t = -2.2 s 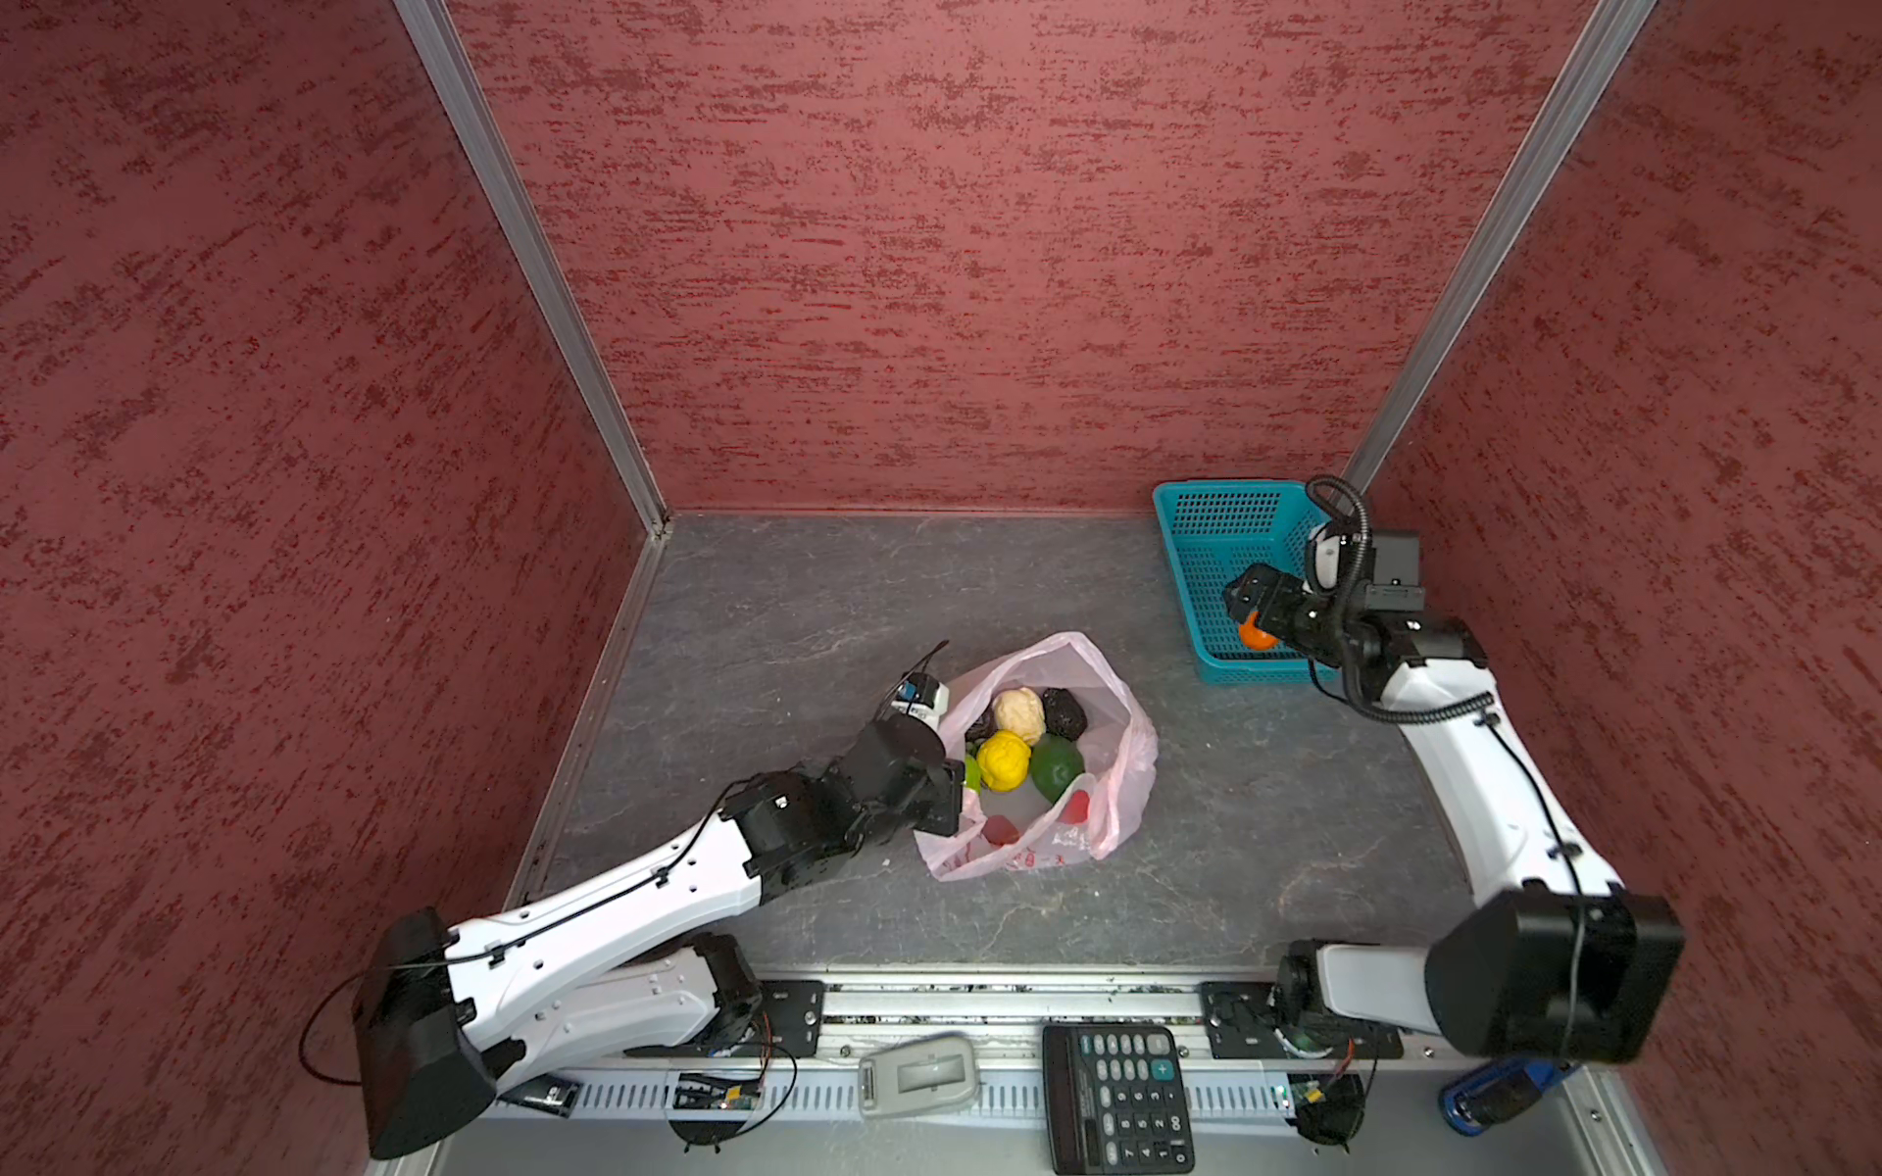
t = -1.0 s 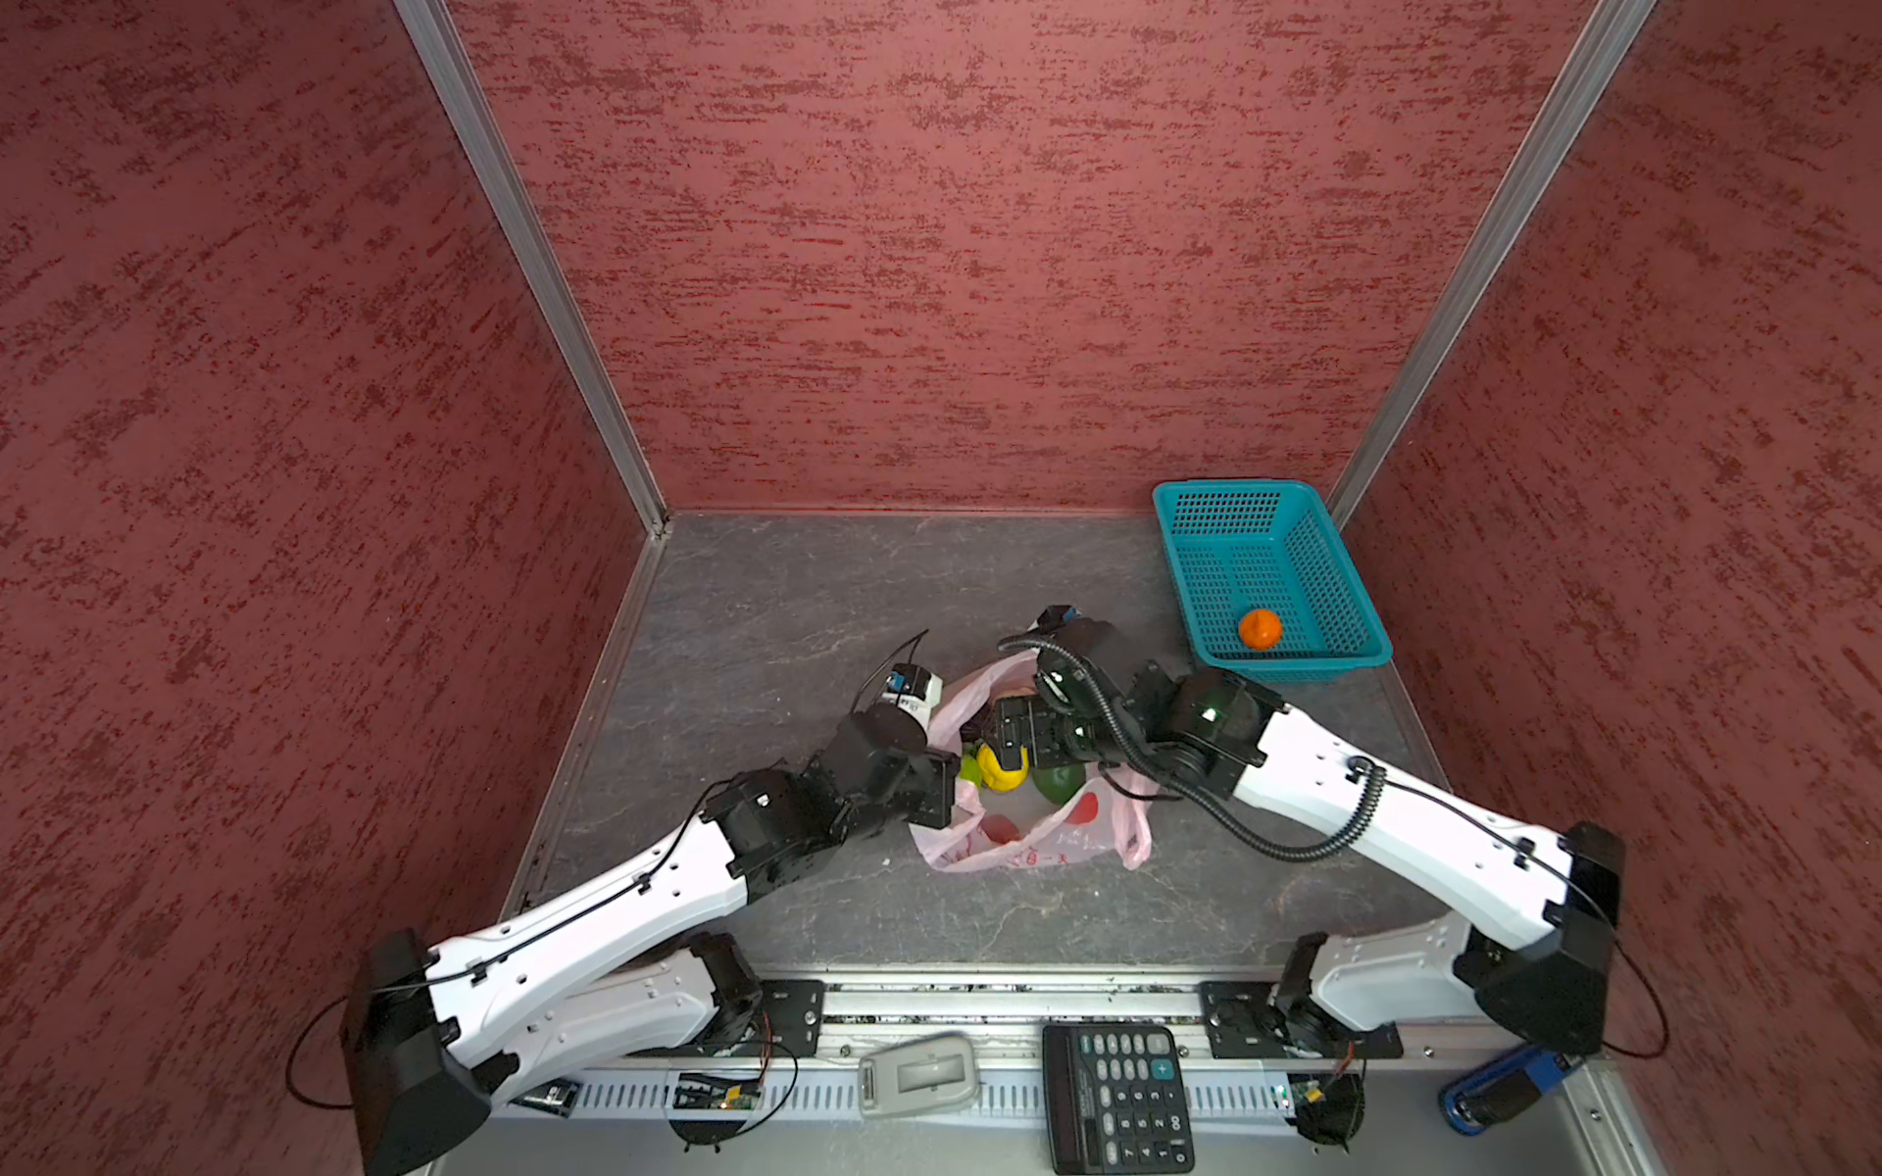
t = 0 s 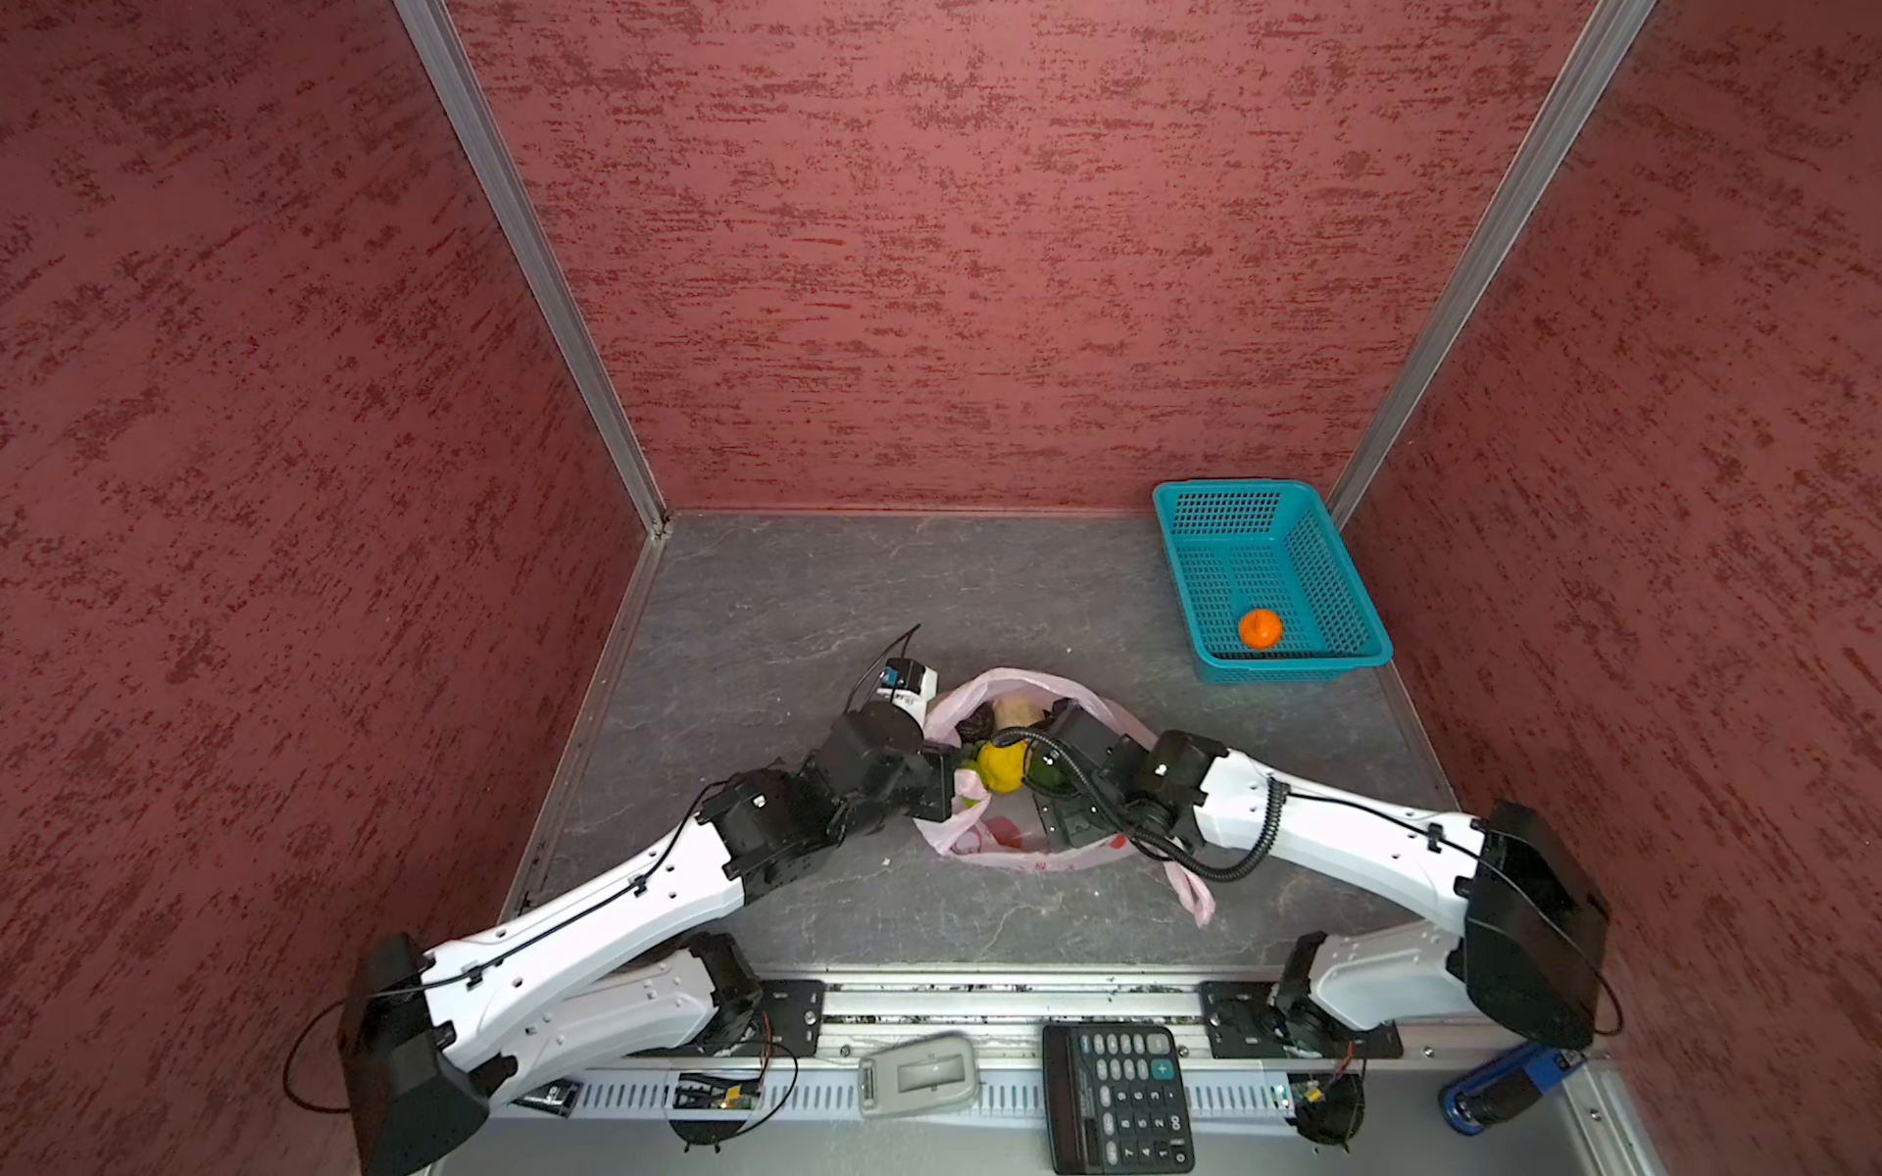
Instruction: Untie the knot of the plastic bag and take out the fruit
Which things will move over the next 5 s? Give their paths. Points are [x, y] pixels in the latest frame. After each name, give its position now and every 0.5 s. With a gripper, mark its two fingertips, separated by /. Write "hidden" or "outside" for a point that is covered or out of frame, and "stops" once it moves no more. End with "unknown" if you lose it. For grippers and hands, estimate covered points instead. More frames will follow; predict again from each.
dark green avocado: [1050, 773] hidden hidden hidden hidden hidden hidden hidden [1026, 805] stops
right gripper: [1029, 782]/[1050, 835] [1000, 784]/[1021, 835] [997, 766]/[1015, 816] [1014, 745]/[1029, 795] [1017, 745]/[1029, 794] [1009, 750]/[1021, 798] [998, 759]/[1013, 808] [997, 767]/[1021, 807] [994, 785]/[1034, 811] stops

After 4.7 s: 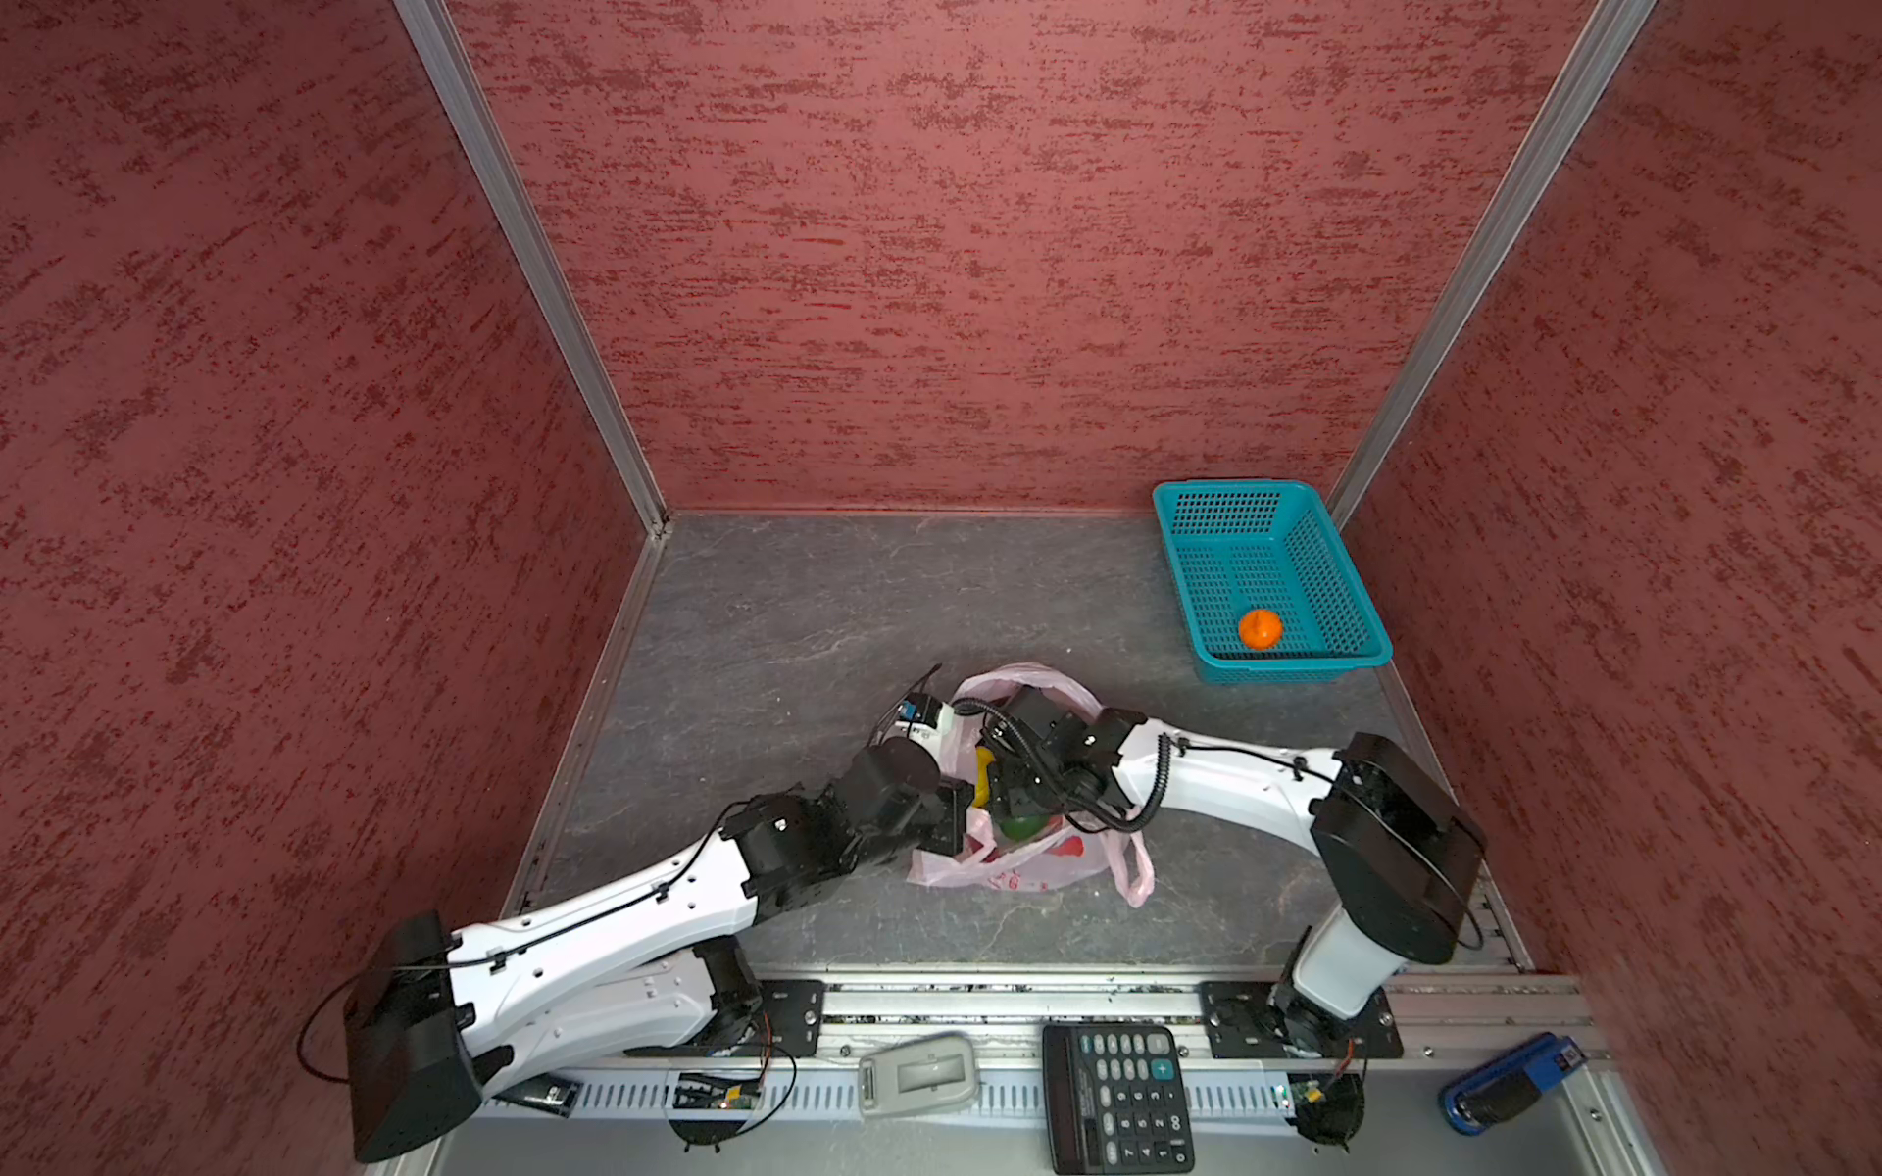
dark green avocado: [1020, 814] [1019, 804] [1016, 770] [1091, 704] [1213, 622] [1228, 606] [1216, 606] hidden hidden [1212, 612] [1212, 612]
right gripper: [994, 800]/[1038, 820] [996, 786]/[1028, 817] [995, 753]/[1009, 799] [1074, 685]/[1081, 732] [1203, 602]/[1202, 644] [1228, 581]/[1223, 621] [1227, 575]/[1219, 614] [1187, 578]/[1185, 616] [1094, 631]/[1109, 676] [1003, 732]/[1020, 781] [972, 794]/[996, 845]

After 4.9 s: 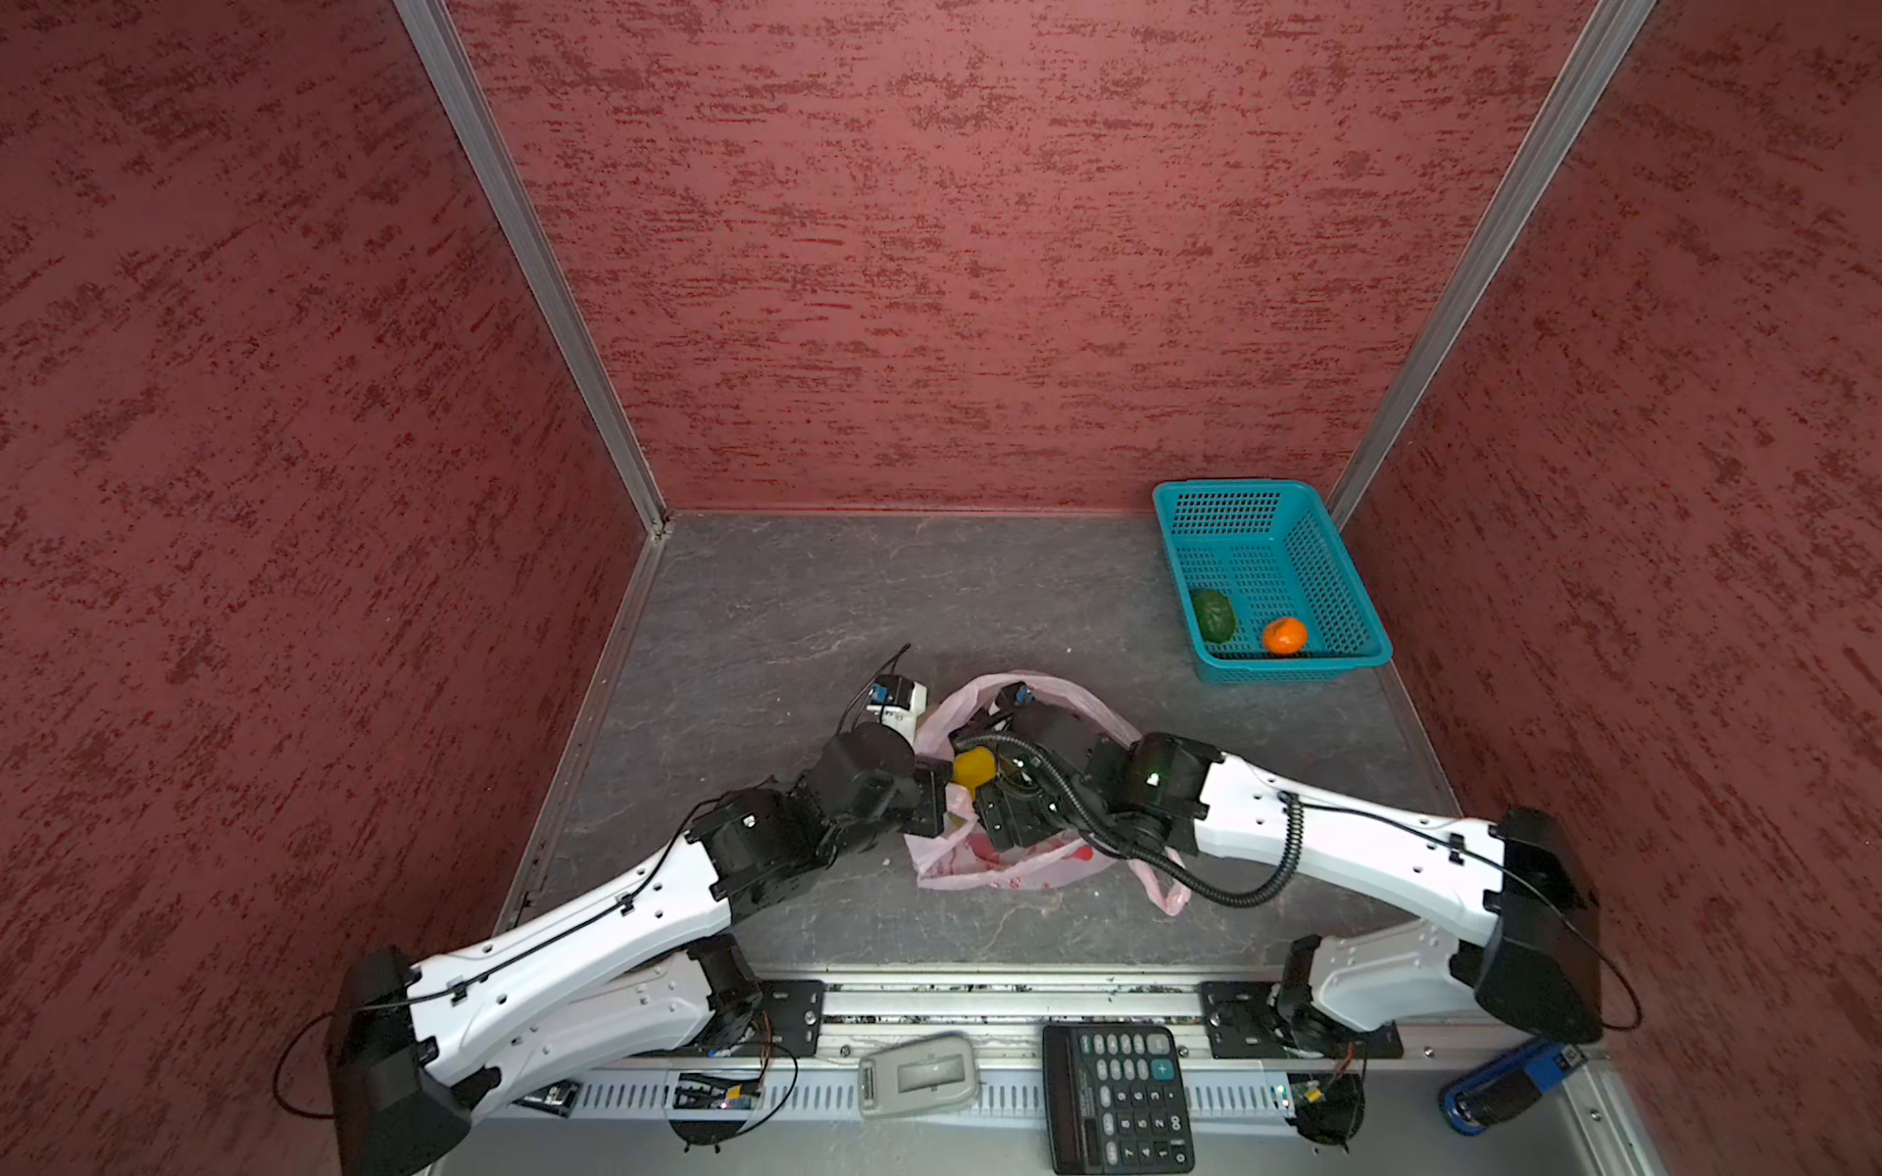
yellow lemon: [976, 773] [970, 777] [976, 784] [984, 788] [989, 795] [995, 813] [1002, 799] [1059, 726] [1193, 643] [1261, 617] [1261, 612]
right gripper: [973, 794]/[997, 844] [967, 796]/[993, 848] [959, 774]/[984, 820] [956, 762]/[985, 800] [961, 773]/[992, 808] [971, 790]/[996, 832] [988, 773]/[1002, 819] [1054, 697]/[1062, 751] [1188, 616]/[1199, 664] [1255, 593]/[1269, 630] [1253, 589]/[1270, 624]

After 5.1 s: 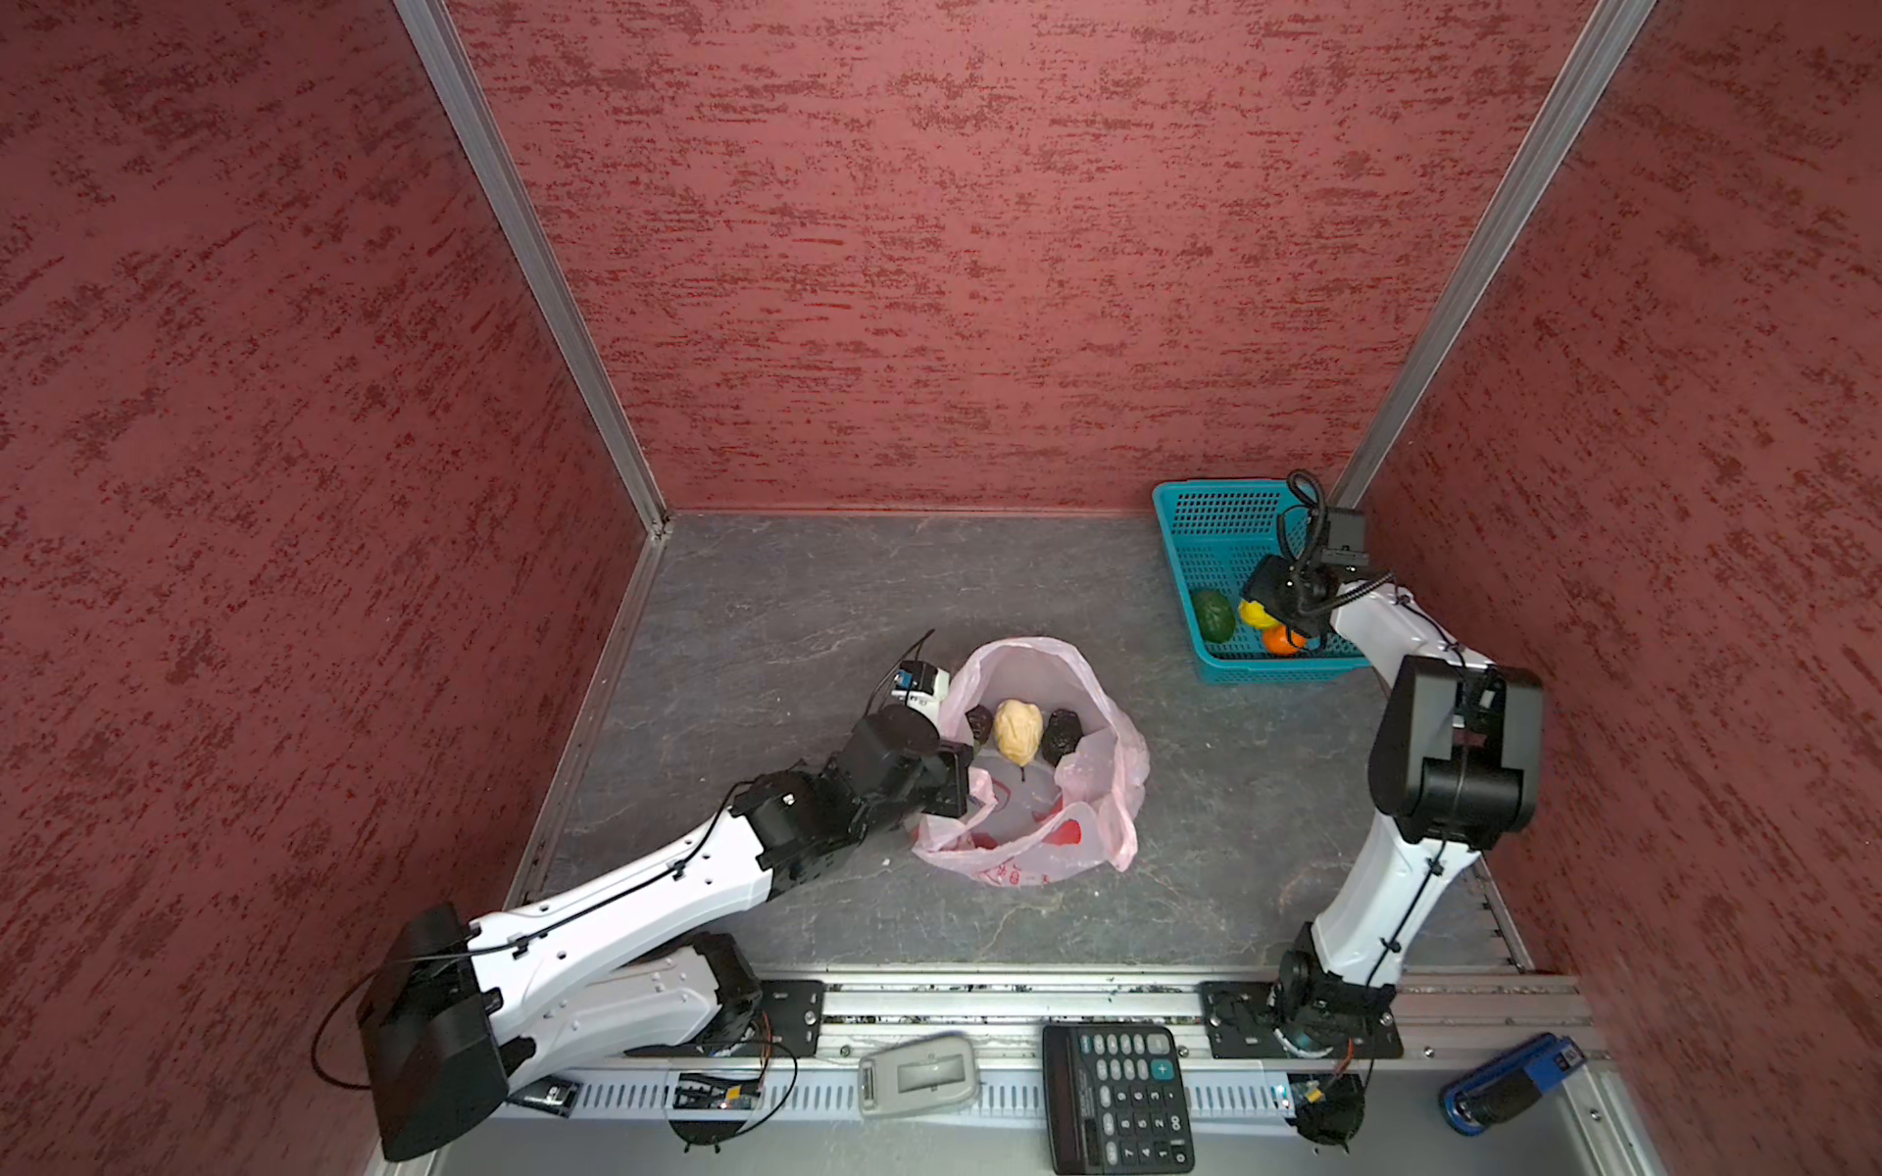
yellow lemon: [1258, 612] [1241, 639] stops
right gripper: [1250, 588]/[1267, 623] [1236, 576]/[1266, 620] [1196, 567]/[1214, 608] [1096, 607]/[1104, 648] [982, 707]/[996, 761] [975, 759]/[997, 814] [979, 785]/[1002, 838] [984, 733]/[998, 781] [980, 710]/[989, 755] [979, 706]/[988, 750] [979, 723]/[991, 770]

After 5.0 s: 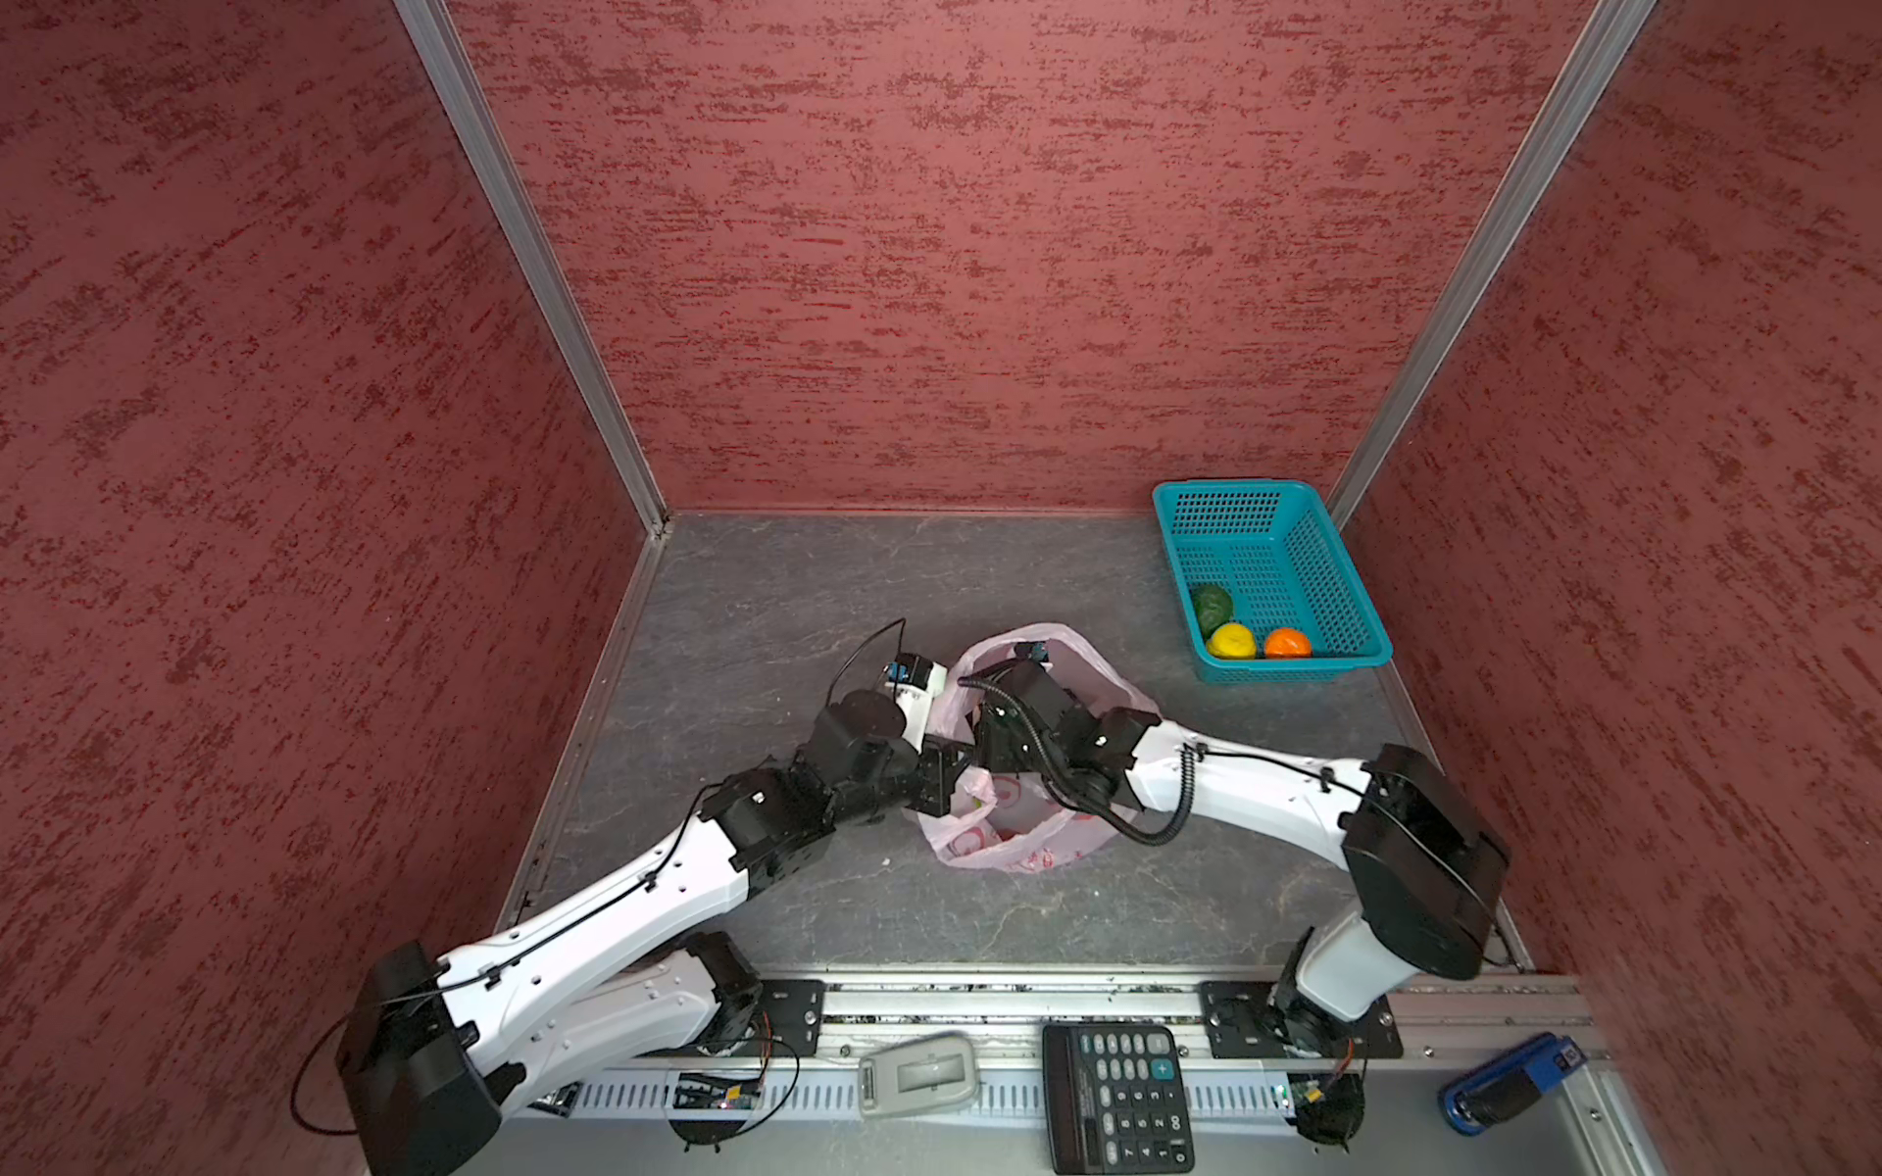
beige round fruit: hidden [1006, 732] [1011, 712] [1101, 630] [1203, 597] [1249, 616] hidden hidden hidden [1297, 609] [1297, 609]
right gripper: [979, 723]/[991, 770] [991, 735]/[1006, 785] [996, 718]/[1015, 770] [1081, 636]/[1102, 686] [1184, 596]/[1206, 637] [1231, 599]/[1257, 635] [1240, 594]/[1272, 633] [1238, 585]/[1279, 629] [1168, 593]/[1198, 636] [1097, 602]/[1117, 643] [997, 677]/[1018, 722]

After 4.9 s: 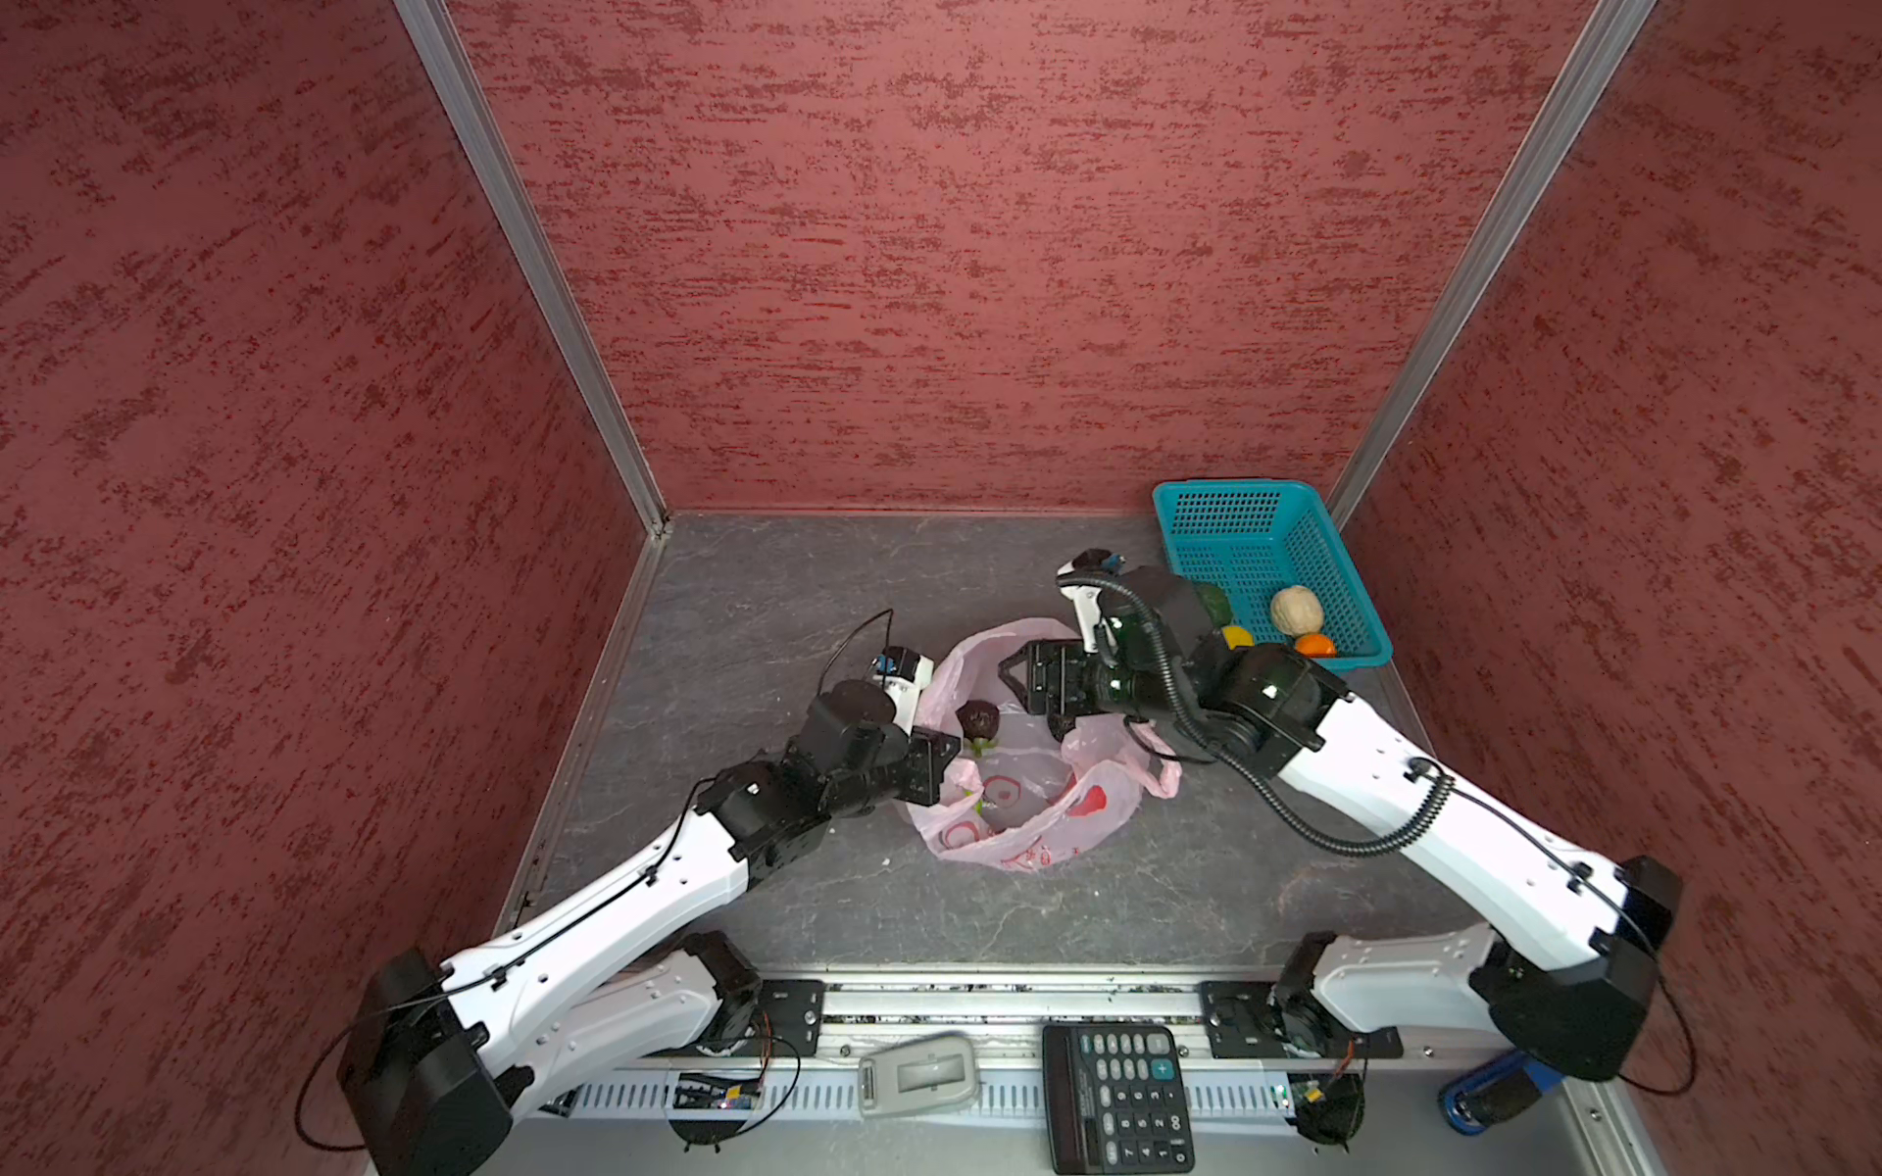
right gripper: [1000, 664]/[1020, 709] [985, 728]/[1007, 776] [971, 779]/[995, 829] [964, 737]/[978, 781] [958, 719]/[969, 759] [956, 712]/[965, 750] [956, 714]/[969, 753] [959, 714]/[973, 753] [953, 706]/[965, 741] [953, 700]/[962, 732] [959, 712]/[970, 753]

